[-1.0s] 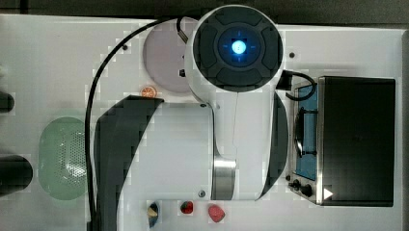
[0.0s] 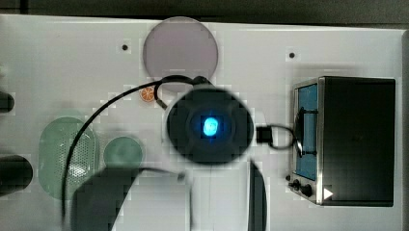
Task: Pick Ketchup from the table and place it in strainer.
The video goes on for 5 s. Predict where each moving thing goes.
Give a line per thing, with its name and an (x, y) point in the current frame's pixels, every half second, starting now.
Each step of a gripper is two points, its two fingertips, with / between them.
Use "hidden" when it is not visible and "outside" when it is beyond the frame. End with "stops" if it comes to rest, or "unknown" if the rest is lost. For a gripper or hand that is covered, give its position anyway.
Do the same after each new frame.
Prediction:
red ketchup bottle: hidden hidden hidden (195, 128) (195, 128) (197, 126) hidden (190, 106) (135, 115) (94, 129) (65, 141)
gripper: (216, 157)/(183, 128) (223, 138)/(192, 129) (223, 123)/(192, 124) (215, 117)/(187, 121) (210, 137)/(186, 141) (209, 134)/(191, 136) (214, 132)/(193, 135) (207, 119)/(179, 120) (133, 135)/(106, 135) (76, 149)/(51, 150) (64, 153)/(40, 151)

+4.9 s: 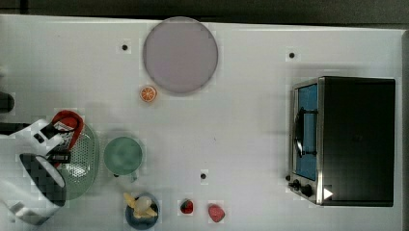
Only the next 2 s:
red ketchup bottle: (64, 140) (69, 143) (76, 148) hidden (76, 148)
gripper: (64, 155)/(40, 154) (77, 152)/(46, 147) (79, 150)/(46, 145) (115, 132)/(81, 119) (195, 132)/(168, 101)

